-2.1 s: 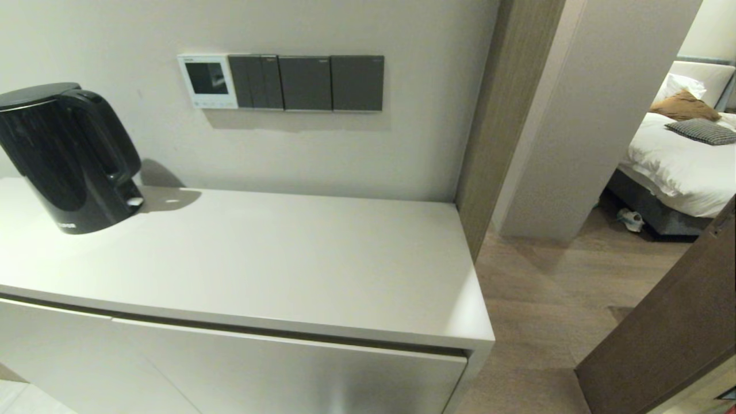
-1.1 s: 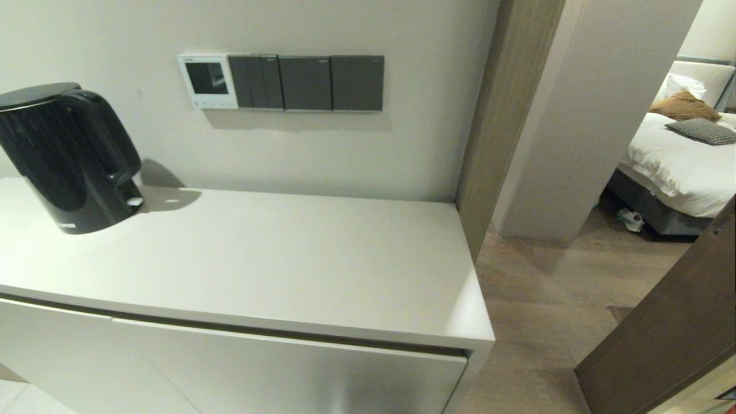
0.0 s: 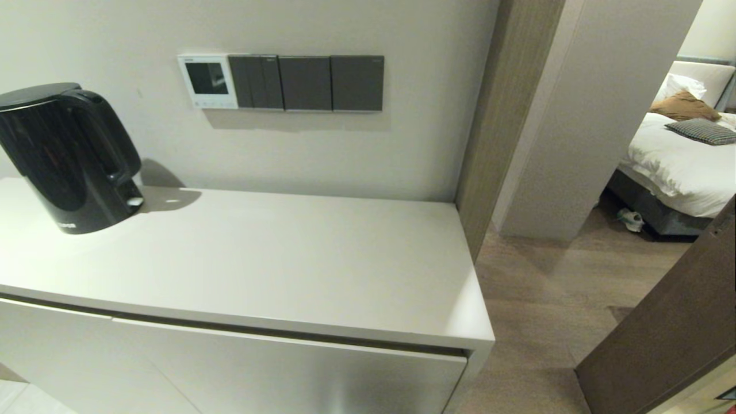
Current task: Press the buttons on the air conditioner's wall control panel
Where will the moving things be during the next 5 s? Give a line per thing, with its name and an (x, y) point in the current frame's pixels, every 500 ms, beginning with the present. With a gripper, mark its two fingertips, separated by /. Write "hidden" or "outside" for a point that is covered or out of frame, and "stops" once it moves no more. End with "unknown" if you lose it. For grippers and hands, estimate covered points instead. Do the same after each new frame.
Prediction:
robot's left gripper: outside (4, 94)/(5, 94) (140, 77)/(141, 77) (206, 75)/(207, 75) (221, 93)/(222, 93) (227, 103)/(228, 103) (223, 102)/(224, 102) (224, 101)/(225, 101) (221, 103)/(222, 103) (202, 90)/(203, 90) (199, 93)/(200, 93)

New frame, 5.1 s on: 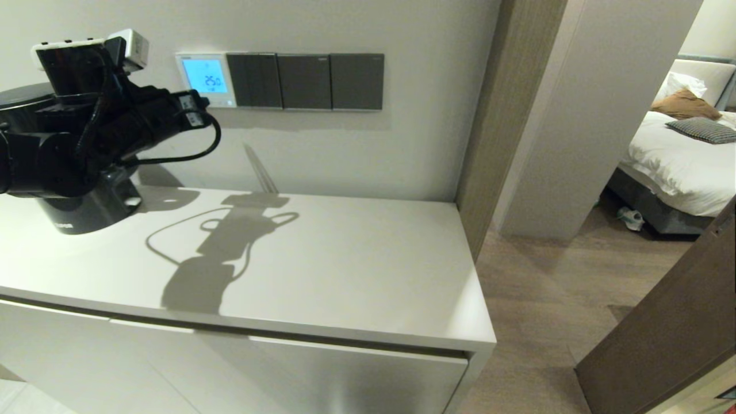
robot's left gripper: (199, 94)/(200, 94) (203, 96)/(204, 96) (209, 98)/(210, 98) (212, 101)/(213, 101) (217, 104)/(218, 104) (217, 105)/(218, 105) (214, 105)/(215, 105) stops

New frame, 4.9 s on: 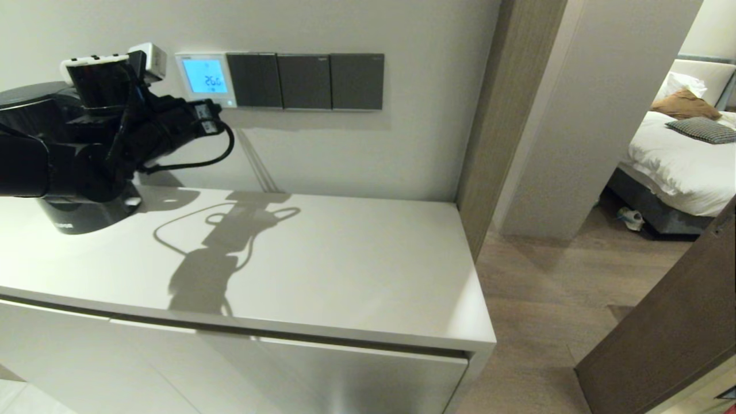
robot's left gripper: (212, 101)/(213, 101) (213, 102)/(214, 101) (214, 103)/(215, 102) (208, 96)/(209, 96) (201, 91)/(202, 91) (165, 71)/(166, 71) (75, 81)/(77, 81) outside outside outside outside

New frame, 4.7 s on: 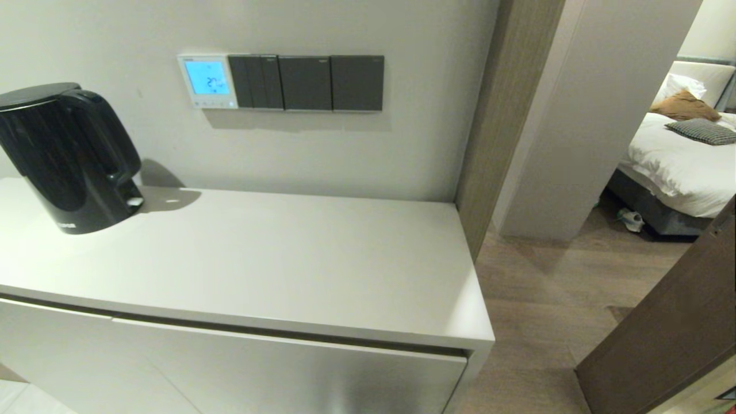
robot's left gripper: outside outside outside outside outside outside outside outside outside outside (21, 110)/(22, 110)

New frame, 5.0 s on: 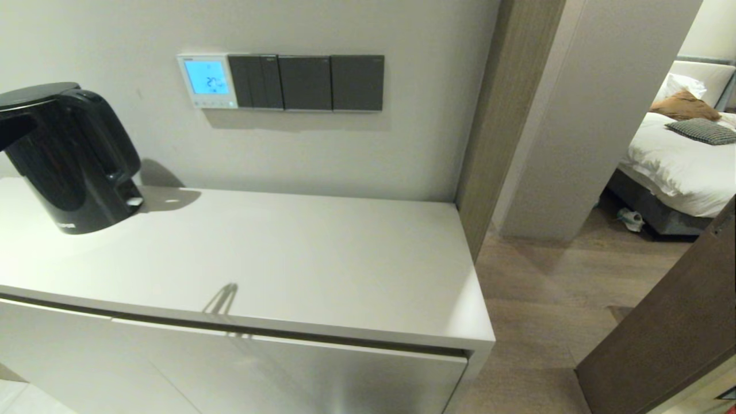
robot's left gripper: (21, 110)/(22, 110) (153, 61)/(154, 61) (207, 76)/(208, 75) (222, 93)/(223, 93) (223, 99)/(224, 99) (228, 106)/(229, 106) (227, 106)/(228, 106) (228, 107)/(229, 107) (226, 105)/(227, 105) (225, 104)/(226, 103) (229, 108)/(230, 108)

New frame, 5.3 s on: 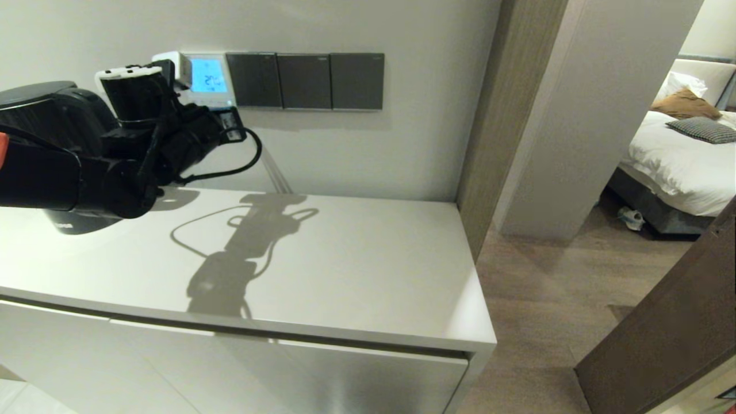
robot's left gripper: (226, 106)/(227, 106) (220, 102)/(221, 102) (219, 103)/(220, 103) (224, 99)/(225, 99) (228, 103)/(229, 103) (223, 101)/(224, 101) (218, 100)/(219, 100) (160, 75)/(162, 75) outside outside outside

